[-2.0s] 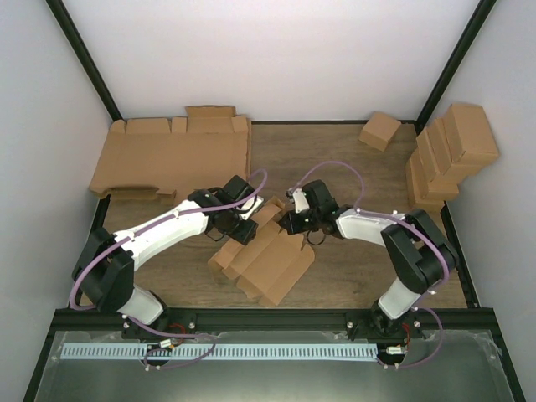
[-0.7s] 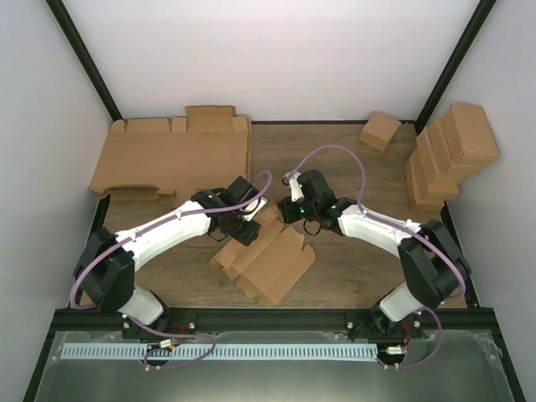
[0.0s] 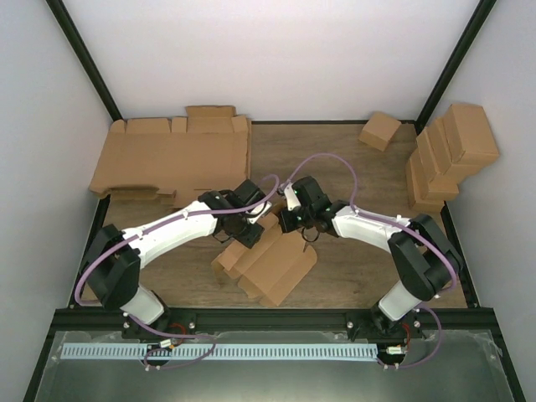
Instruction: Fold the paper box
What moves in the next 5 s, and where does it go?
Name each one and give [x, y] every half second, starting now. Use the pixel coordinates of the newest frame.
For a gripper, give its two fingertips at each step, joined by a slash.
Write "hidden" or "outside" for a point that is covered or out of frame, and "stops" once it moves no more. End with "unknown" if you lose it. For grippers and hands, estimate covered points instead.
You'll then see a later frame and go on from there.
robot's right gripper: [275, 219]/[275, 219] [284, 210]/[292, 207] [284, 215]/[286, 214] [282, 218]/[282, 218] [275, 223]/[276, 223] [275, 231]/[282, 231] [290, 221]/[303, 218] [289, 204]/[300, 204] [277, 215]/[282, 213] [278, 227]/[284, 222] [273, 231]/[281, 222]

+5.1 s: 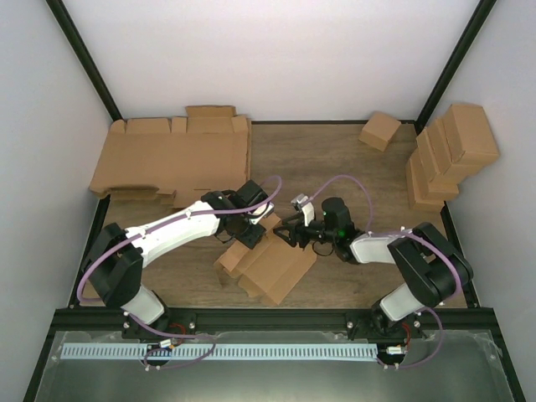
brown cardboard box: [266, 257] [269, 261] [273, 263] [276, 260] [274, 253] [280, 228] [283, 216] [276, 216] [269, 219] [266, 227] [265, 229]
robot's left gripper: [248, 232]/[260, 240] [250, 233]/[261, 241] [254, 235]/[266, 243] [260, 230]/[272, 237] [258, 222]/[279, 235] [231, 185]/[261, 199] [227, 226]/[254, 226] [250, 220]/[251, 220] [249, 212]/[250, 212] [248, 220]/[252, 221] [238, 213]/[257, 216]
robot's right gripper: [274, 231]/[282, 222] [277, 228]/[282, 222] [278, 225]/[281, 223] [284, 220]/[285, 219] [288, 217]/[289, 217] [313, 204]/[314, 204] [315, 198]/[316, 198] [307, 198]/[315, 200] [289, 230]/[307, 230] [287, 230]/[305, 226] [286, 216]/[304, 212]

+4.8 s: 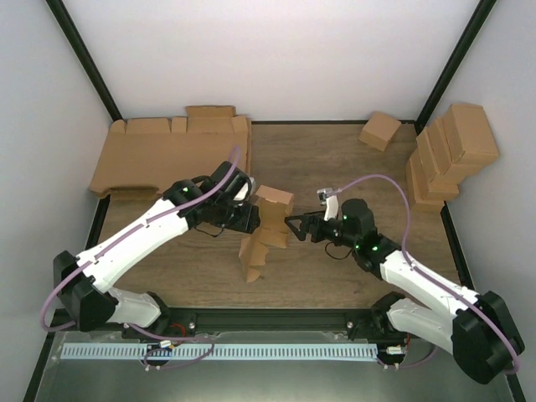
robot's left gripper: [241, 219]/[259, 223] [225, 204]/[243, 203] [238, 205]/[251, 202] [248, 209]/[256, 207] [250, 211]/[257, 210] stops
robot's right gripper: [285, 220]/[304, 215] [289, 212]/[308, 209] [292, 204]/[310, 201] [288, 210]/[303, 208] [290, 210]/[307, 205] [286, 196]/[302, 183] [271, 214]/[282, 198] [275, 210]/[286, 196] [275, 209]/[286, 195] [272, 214]/[283, 199] [273, 215]/[283, 201]

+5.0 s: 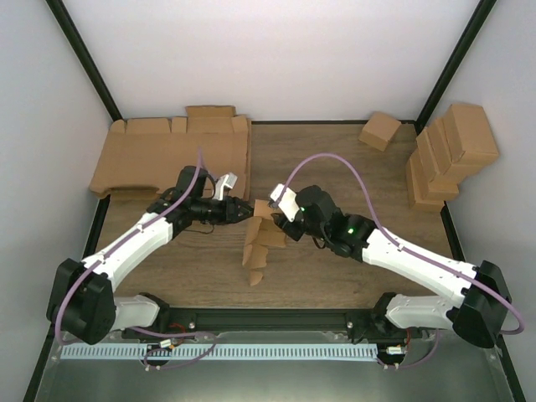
brown cardboard box: [265, 236] [265, 236] [266, 236] [266, 235] [271, 234] [258, 222] [272, 240] [275, 241] stops
robot's left gripper: [249, 214]/[255, 212] [242, 205]/[248, 204] [247, 215]/[253, 213] [252, 213]/[257, 210] [253, 209]/[259, 206] [230, 185]/[247, 185] [221, 184]/[242, 188] [225, 201]/[246, 206] [257, 220]/[276, 236] [267, 226]/[269, 227] [265, 227]/[265, 228]
robot's right gripper: [272, 215]/[283, 201] [273, 220]/[283, 206] [269, 219]/[279, 205] [268, 217]/[276, 204] [265, 206]/[268, 201] [278, 195]/[278, 195] [297, 227]/[297, 227] [294, 234]/[307, 229] [289, 232]/[304, 226] [290, 231]/[306, 226] [302, 224]/[317, 219]

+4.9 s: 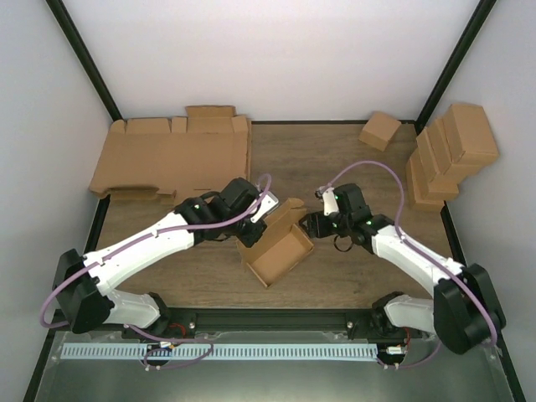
brown cardboard box: [276, 244] [275, 245] [268, 241] [268, 241] [269, 239] [270, 241] [268, 240] [267, 241] [277, 222] [279, 194] [274, 177]
robot's left gripper: [264, 227]/[264, 228] [266, 227]/[267, 228] [259, 224]/[259, 224] [259, 225]/[261, 227] [254, 213]/[272, 229] [247, 201]/[274, 214] [258, 204]/[277, 216] [254, 218]/[264, 226] [261, 209]/[262, 209] [262, 177]/[262, 178] [259, 159]/[260, 159]
robot's right gripper: [300, 223]/[317, 218] [289, 242]/[305, 231] [289, 248]/[305, 238] [294, 241]/[298, 239] [292, 239]/[305, 235] [281, 228]/[310, 218] [275, 220]/[304, 205] [279, 212]/[310, 199] [281, 208]/[311, 196] [277, 190]/[307, 179] [265, 166]/[292, 151]

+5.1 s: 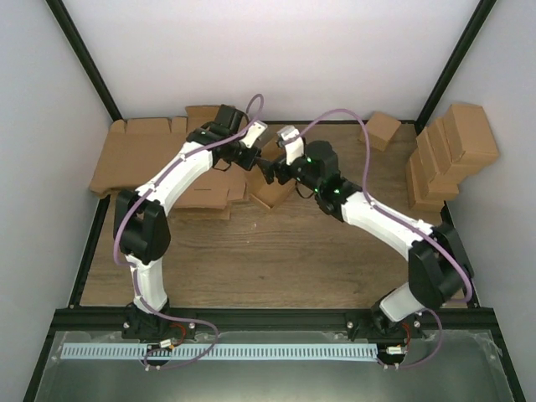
brown cardboard box: [272, 173] [261, 166] [243, 156] [235, 154] [230, 155] [230, 156] [228, 156] [230, 162] [232, 170] [235, 176] [238, 182]
robot's left gripper: [258, 157]/[258, 157] [236, 150]/[237, 150] [217, 145]/[218, 145] [211, 148]/[211, 148] [207, 152]/[207, 152] [205, 153]/[206, 153] [206, 152]/[206, 152] [209, 160]/[209, 160] [209, 165]/[209, 165] [211, 172]/[212, 172] [214, 178]/[215, 178]
robot's right gripper: [255, 160]/[280, 141] [227, 152]/[246, 126] [230, 166]/[248, 140] [233, 165]/[251, 138] [228, 172]/[246, 144] [215, 166]/[230, 139] [223, 174]/[239, 147] [237, 192]/[255, 165] [236, 218]/[252, 189] [237, 215]/[253, 186] [235, 211]/[252, 182]

